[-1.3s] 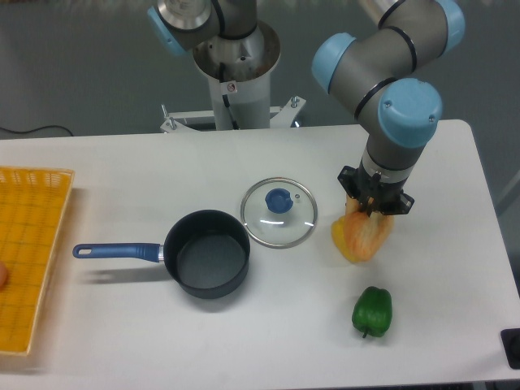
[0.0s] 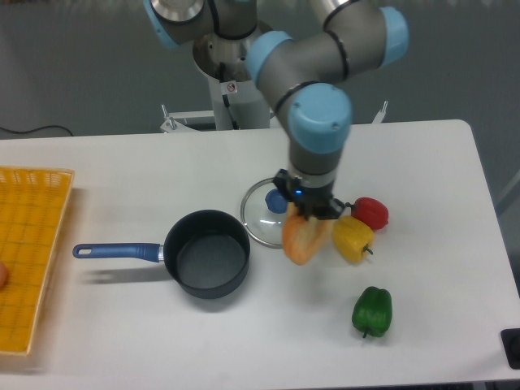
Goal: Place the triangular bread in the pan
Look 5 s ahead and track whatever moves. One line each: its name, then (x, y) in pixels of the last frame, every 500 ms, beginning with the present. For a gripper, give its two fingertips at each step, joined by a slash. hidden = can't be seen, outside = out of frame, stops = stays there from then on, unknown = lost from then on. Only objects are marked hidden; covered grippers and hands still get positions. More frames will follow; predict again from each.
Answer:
triangular bread: (305, 236) (262, 244) (233, 251) (220, 254) (214, 257) (210, 259) (219, 257) (226, 256) stops
gripper: (308, 217)/(300, 212) (263, 222)/(256, 218) (236, 232)/(229, 228) (224, 237)/(217, 232) (216, 239)/(209, 235) (214, 242)/(207, 238) (219, 244)/(206, 235) (232, 249)/(198, 227) (241, 252)/(205, 230) (278, 254)/(241, 229) (323, 242)/(289, 211)

